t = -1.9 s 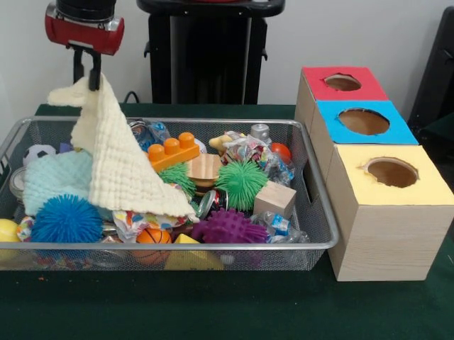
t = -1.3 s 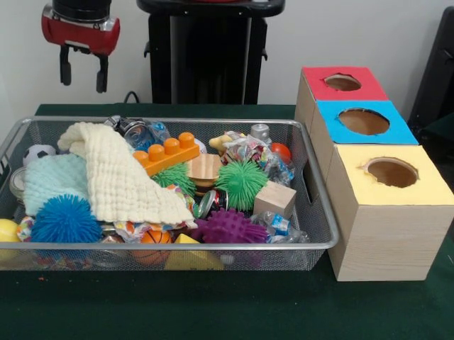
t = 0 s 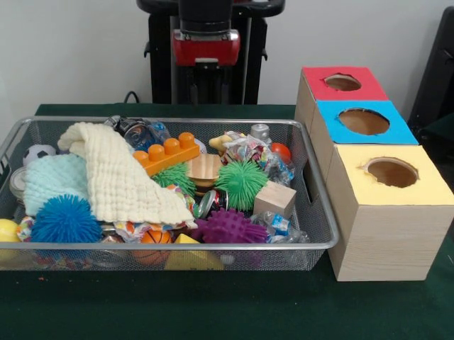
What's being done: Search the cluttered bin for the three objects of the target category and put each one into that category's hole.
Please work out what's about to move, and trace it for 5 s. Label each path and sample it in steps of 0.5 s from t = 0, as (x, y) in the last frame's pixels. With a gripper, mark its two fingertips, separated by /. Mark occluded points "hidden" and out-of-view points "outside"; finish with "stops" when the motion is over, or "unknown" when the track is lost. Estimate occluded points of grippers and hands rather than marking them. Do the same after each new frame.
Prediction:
crushed silver can: (260, 137) (260, 137) (260, 137) (260, 137) (260, 137) (260, 137) (260, 137) (260, 137) (260, 137) (255, 136) (252, 133)
gripper: (219, 104)/(194, 105) (238, 114)/(216, 115) (230, 118)/(209, 118) (231, 118)/(209, 118) (228, 114)/(206, 113) (224, 92)/(203, 90) (230, 96)/(207, 95) (240, 109)/(216, 109) (255, 131)/(230, 132) (240, 149)/(217, 148) (230, 152)/(208, 151)

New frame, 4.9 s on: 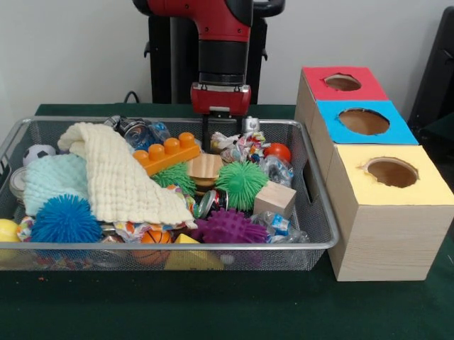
yellow plush toy: (221, 149) (221, 149) (221, 149) (222, 149) (222, 150) (216, 150) (213, 142) (211, 130) (209, 127) (209, 129) (204, 138)
crumpled polka-dot paper: (241, 149) (241, 149) (241, 150) (242, 150) (240, 149) (231, 148) (229, 145) (231, 143) (231, 146) (230, 154) (228, 160)
gripper: (229, 152)/(207, 151) (230, 150)/(207, 149) (231, 152)/(209, 150) (231, 157)/(209, 156) (226, 157)/(212, 156) (211, 160)/(211, 160) (210, 154)/(210, 154) (213, 138)/(212, 138) stops

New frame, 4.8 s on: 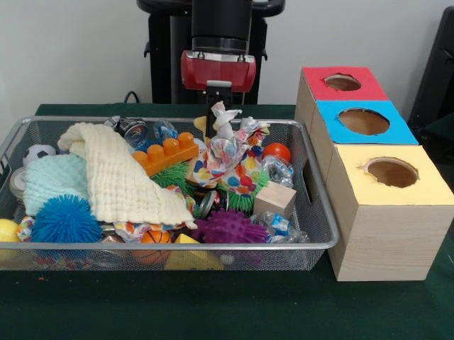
yellow plush toy: (209, 129) (198, 152) (190, 168) (190, 168) (186, 170) (173, 177) (170, 180) (173, 180) (177, 180) stops
crumpled polka-dot paper: (230, 156) (227, 167) (224, 174) (224, 175) (224, 174) (214, 173) (207, 178) (212, 183) (232, 189) (248, 192) (248, 183)
gripper: (214, 137)/(214, 137) (227, 139)/(200, 137) (227, 138)/(199, 137) (220, 144)/(194, 142) (201, 158)/(176, 156) (182, 164)/(157, 161) (179, 163)/(152, 161) (190, 170)/(163, 169) (237, 183)/(211, 185) (254, 183)/(227, 185) (241, 152)/(214, 154)

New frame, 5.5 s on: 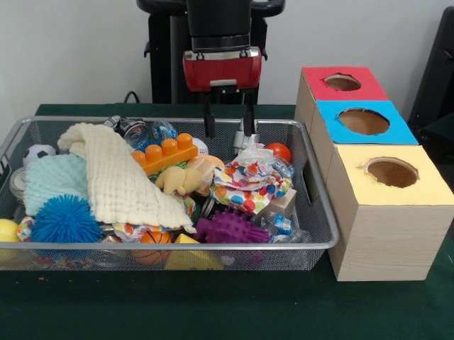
yellow plush toy: (179, 181) (179, 181) (179, 181) (179, 181) (179, 181) (179, 181) (179, 181) (180, 181) (186, 186) (188, 190) (186, 193)
gripper: (241, 135)/(212, 137) (222, 157)/(195, 158) (198, 163)/(174, 163) (193, 163)/(168, 162) (171, 157)/(146, 154) (154, 156)/(128, 153) (162, 159)/(136, 157) (178, 168)/(152, 166) (198, 181)/(173, 180) (196, 185)/(172, 184) (193, 188)/(168, 186)

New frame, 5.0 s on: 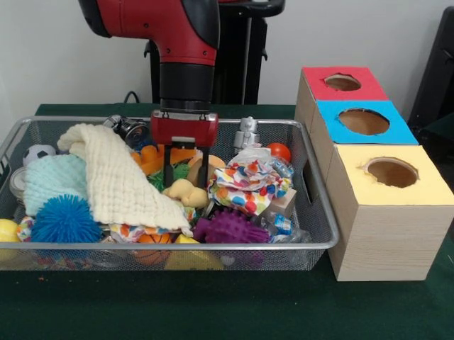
cream cloth: (122, 179) (121, 179) (121, 178) (121, 178) (121, 178) (112, 174) (98, 168) (111, 175) (117, 178) stops
yellow plush toy: (186, 193) (185, 201) (186, 209) (185, 215) (184, 216) (178, 210) (158, 186) (163, 154) (201, 129) (233, 99) (258, 65)
gripper: (194, 187)/(169, 186) (189, 194)/(163, 192) (195, 202)/(169, 201) (185, 208)/(172, 208) (178, 209)/(178, 209) (174, 206)/(174, 206) (151, 179)/(151, 179) (148, 145)/(148, 145) (198, 120)/(198, 120) (225, 92)/(225, 92) (252, 52)/(252, 52)

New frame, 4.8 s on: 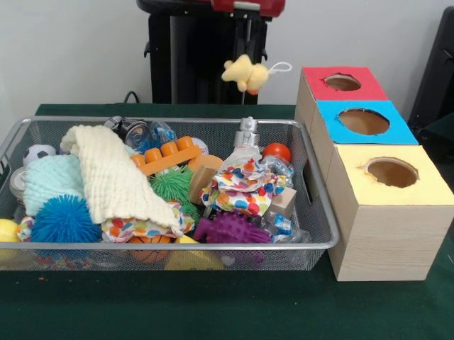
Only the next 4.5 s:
yellow plush toy: (245, 74) (277, 52) (294, 50) (299, 61) (307, 68) (321, 67) (335, 73) (342, 76) stops
gripper: (244, 59)/(244, 59) (274, 40)/(274, 40) (295, 37)/(295, 37) (293, 53)/(293, 53) (310, 61)/(310, 61) (318, 58)/(318, 58) (331, 64)/(331, 64) (339, 69)/(339, 69) (339, 71)/(338, 71) (353, 70)/(330, 70)

